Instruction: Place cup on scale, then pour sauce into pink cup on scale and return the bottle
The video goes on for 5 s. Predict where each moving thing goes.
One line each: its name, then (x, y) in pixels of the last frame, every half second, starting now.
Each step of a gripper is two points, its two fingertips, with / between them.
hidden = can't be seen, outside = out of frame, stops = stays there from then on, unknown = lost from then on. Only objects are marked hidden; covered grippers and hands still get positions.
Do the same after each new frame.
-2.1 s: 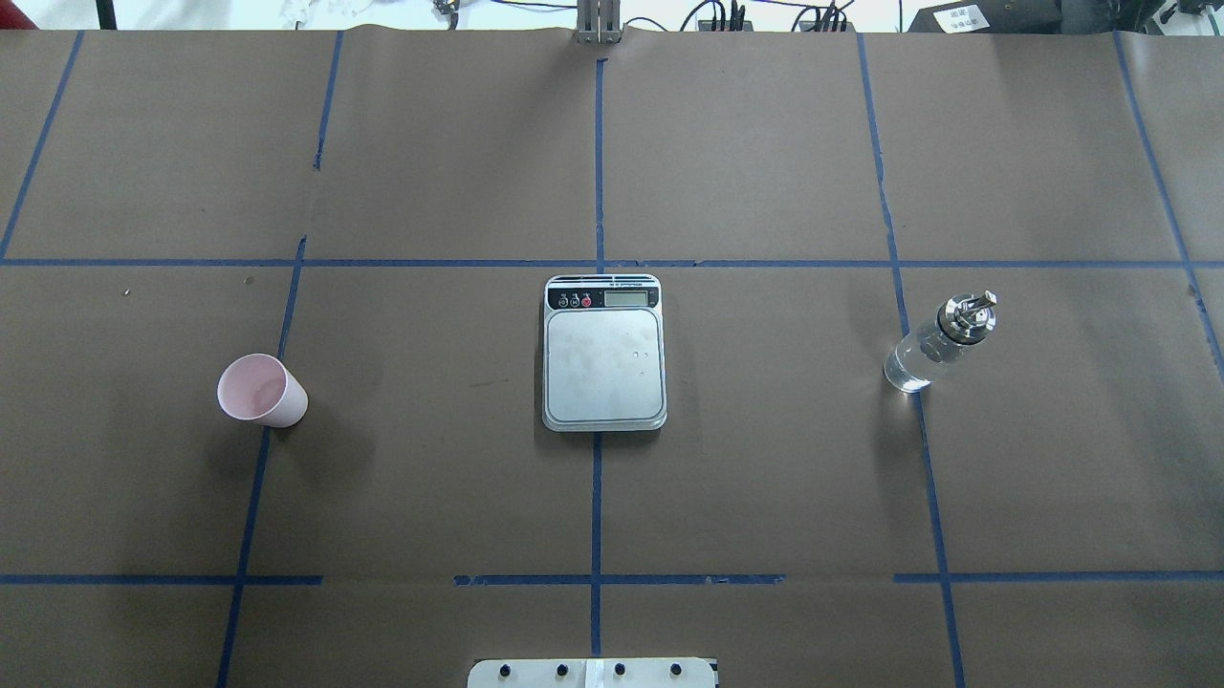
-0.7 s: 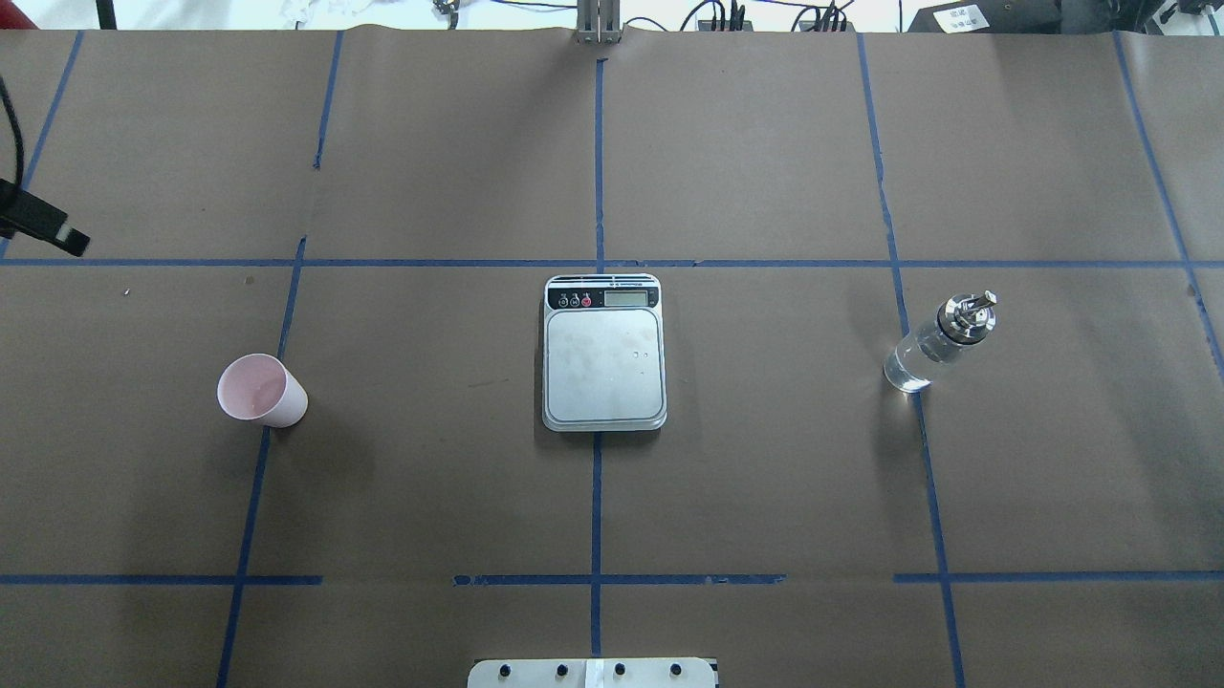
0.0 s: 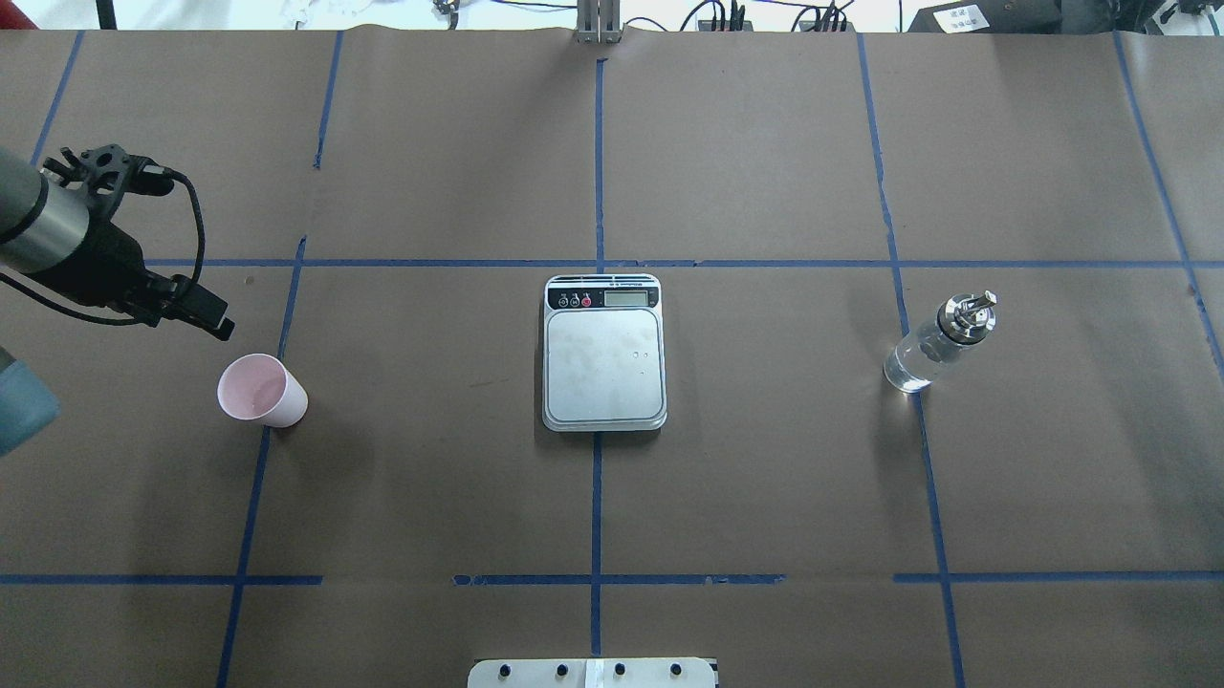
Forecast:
pink cup: (262, 390) (262, 390) (264, 387) (290, 345) (316, 304) (468, 300) (549, 320) (595, 344) stops
robot's left gripper: (161, 320)/(226, 333) (182, 346)/(246, 361) (202, 371)/(260, 386) (232, 386)/(251, 391) (279, 311)/(282, 311) (438, 298)/(441, 297) (545, 330)/(547, 330) (564, 347)/(567, 347) (568, 347)/(570, 347) (564, 344)/(573, 343) (560, 315)/(592, 312)
robot's right gripper: outside outside outside outside outside outside outside outside outside outside (1212, 235)/outside

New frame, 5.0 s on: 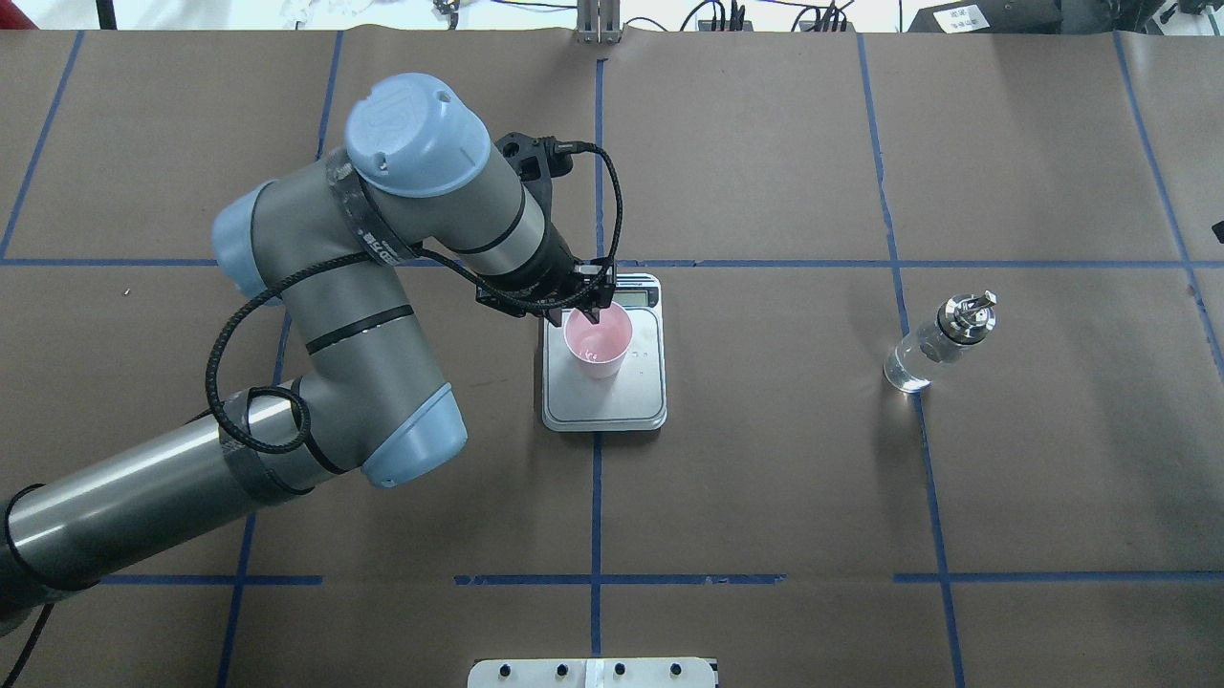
robot's left gripper: (561, 320)/(591, 317) (539, 256)/(580, 249) (499, 218)/(543, 210) (443, 219)/(488, 211) (417, 229)/(464, 221) stops
robot's right gripper: (1218, 235)/outside (1110, 237)/(1172, 235) (1043, 255)/(1109, 272) (977, 322)/(1052, 336) (922, 377)/(1002, 379) (900, 364)/(978, 364) (882, 366)/(957, 367) (884, 364)/(956, 364) (892, 365)/(960, 365) (903, 353)/(968, 354) (905, 351)/(968, 351)

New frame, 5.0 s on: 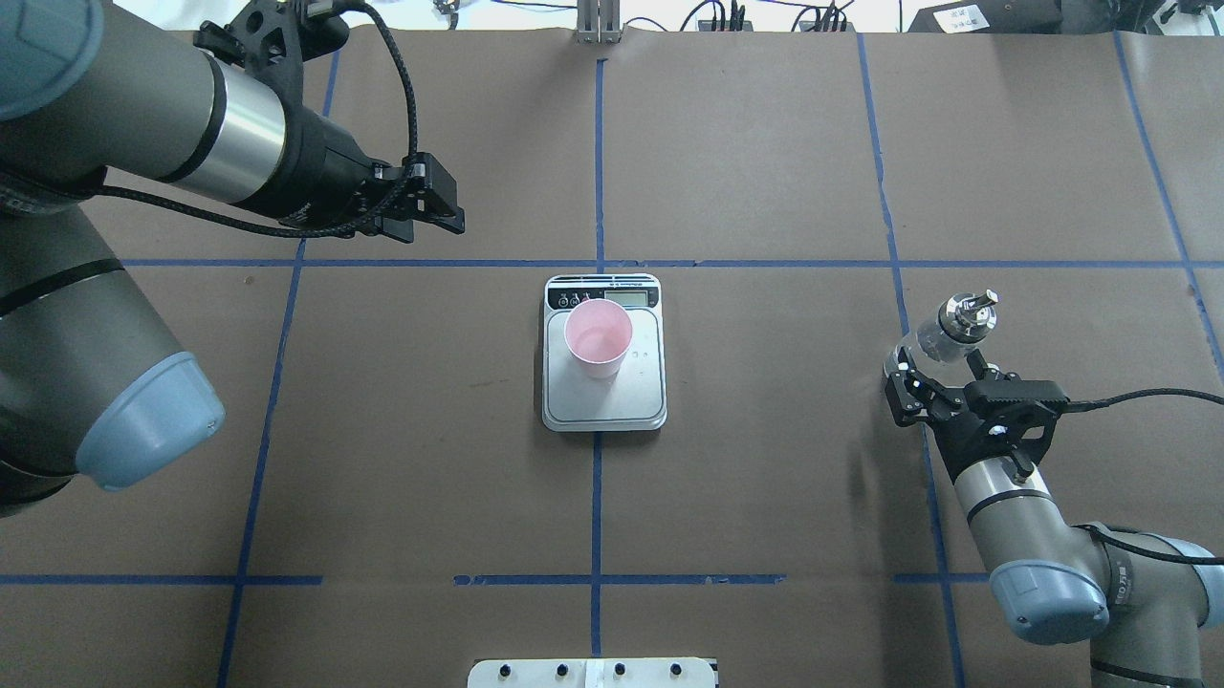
clear glass bottle with metal spout: (941, 342) (941, 342) (939, 338) (937, 333) (930, 324) (896, 292) (861, 286) (825, 292) (793, 293) (761, 294) (748, 304)
robot's left gripper: (414, 232)/(461, 223) (414, 232)/(461, 223) (413, 232)/(460, 223) (412, 231)/(460, 222) (412, 231)/(460, 222) (412, 232)/(460, 222) (401, 228)/(447, 219) (366, 229)/(412, 221) (289, 199)/(335, 197) (252, 190)/(297, 191) (251, 192)/(296, 193)
robot's right gripper: (905, 351)/(968, 351) (905, 350)/(969, 350) (889, 346)/(952, 345) (893, 344)/(950, 341) (895, 329)/(946, 326) (859, 300)/(912, 295) (823, 292)/(877, 282) (793, 299)/(847, 284) (750, 290)/(801, 269) (747, 300)/(786, 273) (749, 315)/(777, 284)

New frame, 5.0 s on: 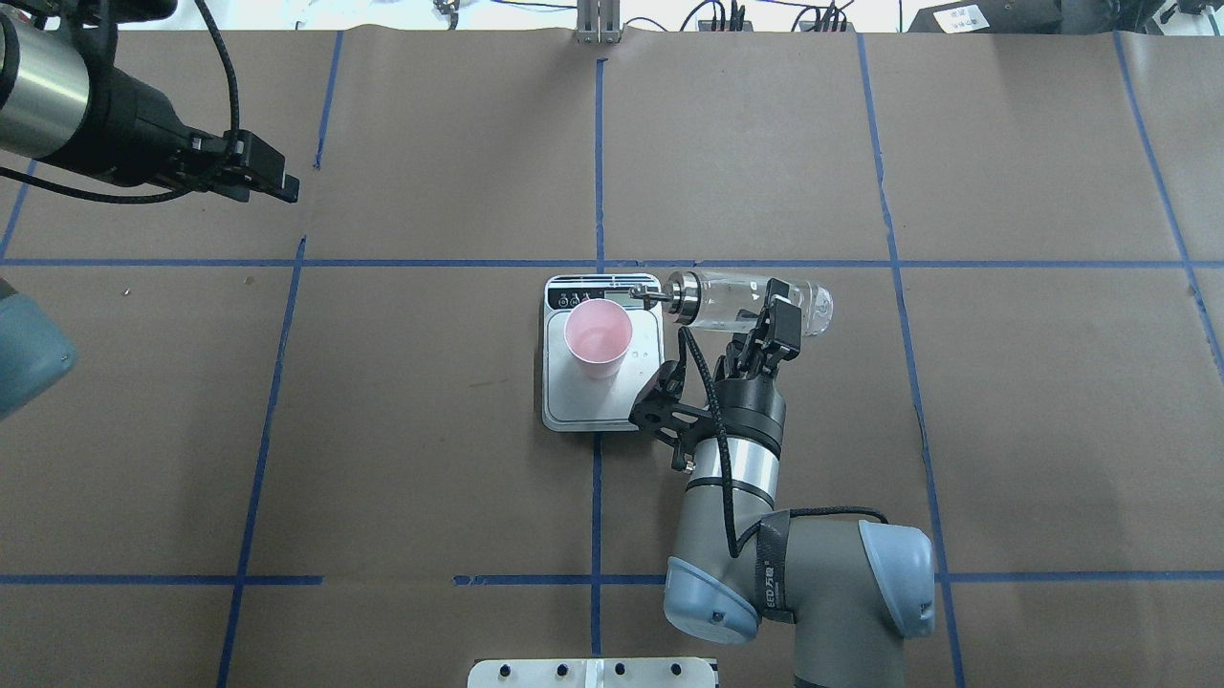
clear glass bottle with metal spout: (748, 304) (747, 304) (752, 303) (751, 297) (750, 291) (753, 290) (757, 289) (766, 303) (788, 315) (861, 319) (911, 323)
robot's right gripper: (749, 314)/(777, 283) (753, 315)/(774, 282) (762, 313)/(775, 279) (759, 300)/(769, 263) (768, 301)/(771, 263) (772, 302)/(773, 264) (770, 300)/(778, 263) (764, 317)/(801, 290) (759, 325)/(815, 317) (819, 326)/(875, 327) (882, 328)/(937, 331)

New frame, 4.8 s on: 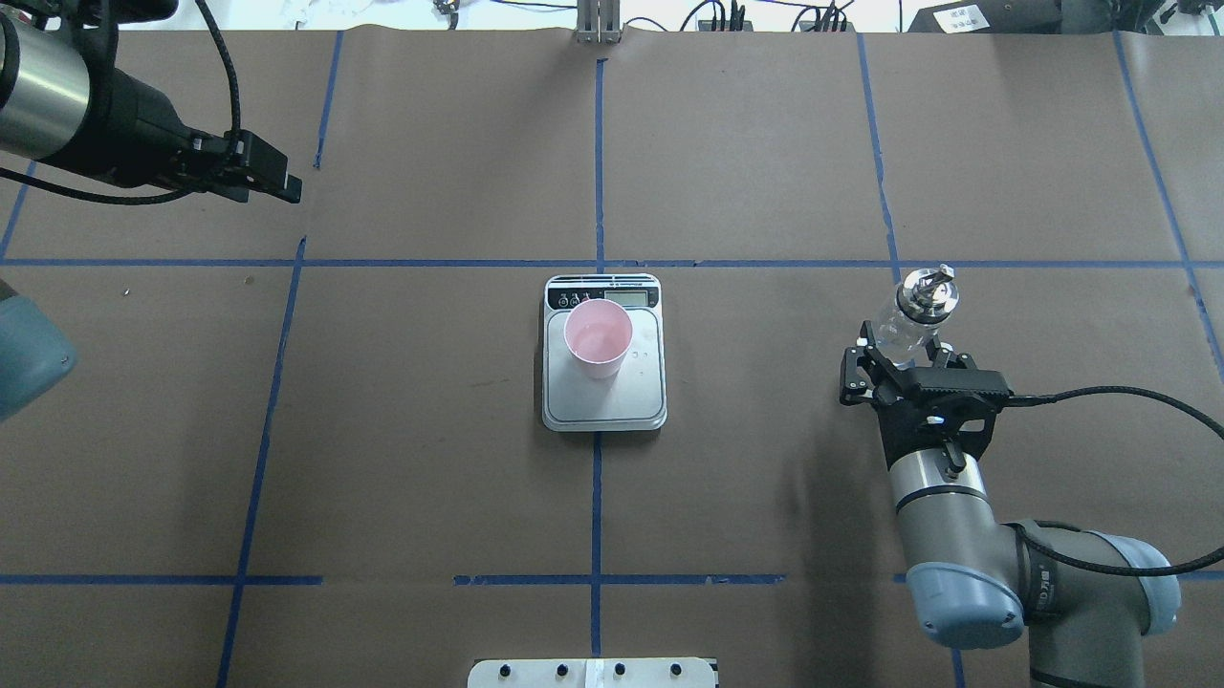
clear glass bottle with metal spout: (908, 321) (915, 327) (921, 334) (924, 339) (919, 342) (919, 346) (921, 353) stops
robot's left gripper: (250, 193)/(299, 193) (250, 193)/(298, 194) (250, 192)/(298, 193) (251, 192)/(299, 193) (251, 192)/(300, 193) (251, 192)/(300, 192) (251, 191)/(300, 192) (252, 191)/(301, 192) (252, 191)/(301, 191) (243, 198)/(291, 200) (208, 206)/(255, 215)
robot's right gripper: (869, 326)/(924, 328) (893, 332)/(947, 336) (891, 340)/(944, 344) (887, 344)/(939, 348) (881, 347)/(934, 351) (881, 350)/(933, 354) (874, 358)/(946, 362) (869, 366)/(944, 370) (872, 403)/(947, 404) (925, 435)/(1003, 434) (983, 457)/(1061, 447)

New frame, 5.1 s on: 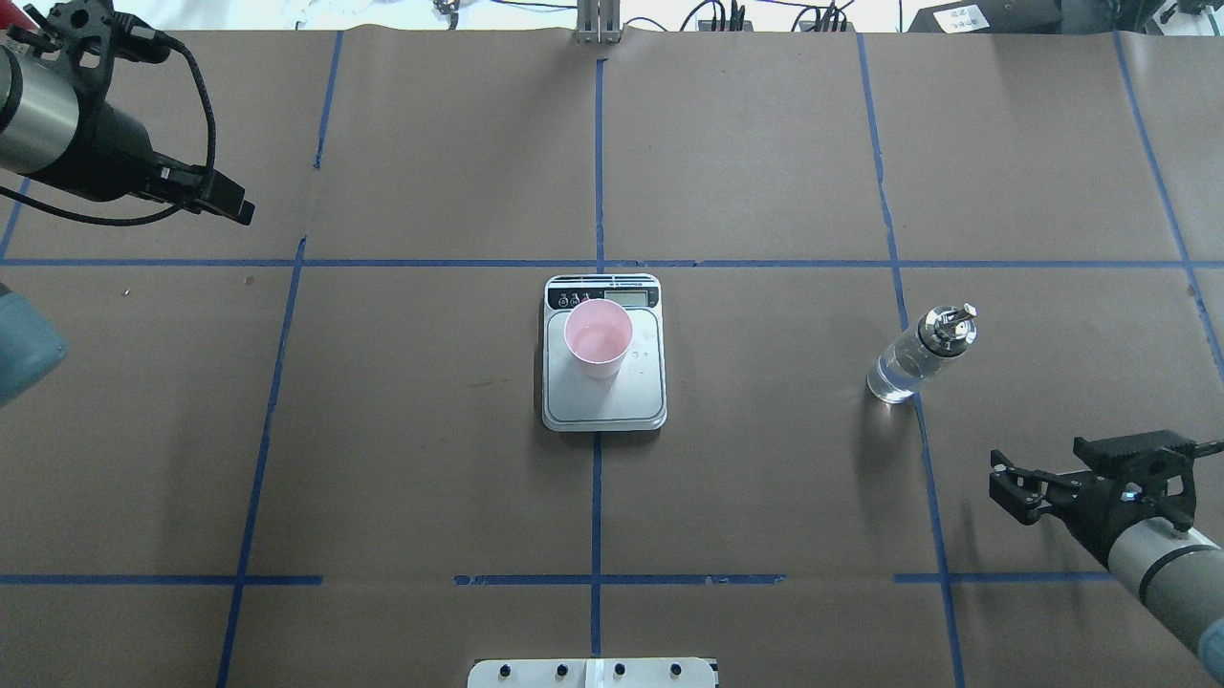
robot's left gripper: (203, 204)/(249, 215) (124, 179)/(169, 195) (6, 156)/(48, 174) outside outside outside outside outside outside outside outside
robot's right gripper: (994, 455)/(1072, 444) (1056, 415)/(1132, 399) (1156, 322)/outside outside outside outside outside outside stops

